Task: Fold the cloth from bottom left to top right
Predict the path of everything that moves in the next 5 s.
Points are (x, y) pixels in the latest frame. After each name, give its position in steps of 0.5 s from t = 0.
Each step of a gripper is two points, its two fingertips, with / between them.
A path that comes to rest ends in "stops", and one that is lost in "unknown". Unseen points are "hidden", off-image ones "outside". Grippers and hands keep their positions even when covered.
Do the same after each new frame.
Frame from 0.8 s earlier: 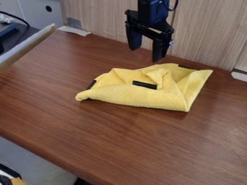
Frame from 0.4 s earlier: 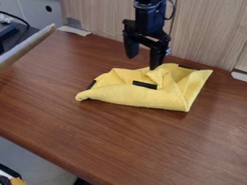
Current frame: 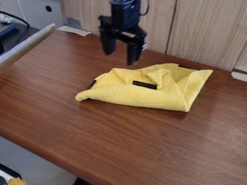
yellow cloth: (151, 87) (151, 87) (151, 87) (148, 87) (145, 87) (142, 85) (140, 81) (158, 81) (169, 85) (169, 87) (167, 87)
black robot gripper: (108, 54)/(131, 65) (84, 71)/(107, 81) (73, 87)/(96, 92) (78, 90)/(89, 93) (79, 90)/(85, 92) (83, 79)/(87, 81) (89, 62)/(94, 64) (137, 63)/(142, 65) (168, 81)/(173, 84) (169, 94)/(177, 99) (168, 97)/(181, 105)

